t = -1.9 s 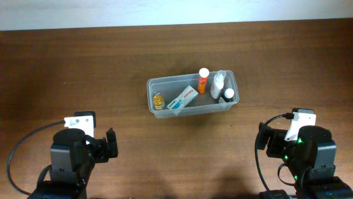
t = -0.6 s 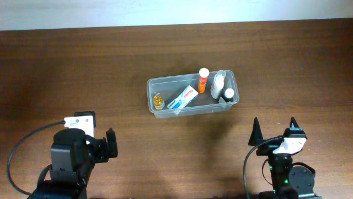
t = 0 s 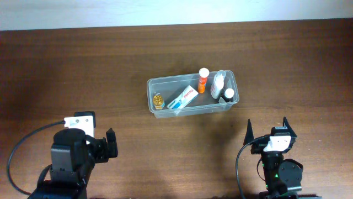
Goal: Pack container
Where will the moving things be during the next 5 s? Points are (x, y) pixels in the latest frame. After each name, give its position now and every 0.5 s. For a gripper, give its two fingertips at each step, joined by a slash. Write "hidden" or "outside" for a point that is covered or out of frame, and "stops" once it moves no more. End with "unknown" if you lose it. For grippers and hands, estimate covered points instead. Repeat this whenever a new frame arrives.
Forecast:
robot's left gripper: (77, 134)/(111, 131) (77, 134)/(111, 131) (77, 134)/(111, 131) (75, 147)/(109, 143) (81, 131)/(112, 127) (88, 128)/(118, 126) stops

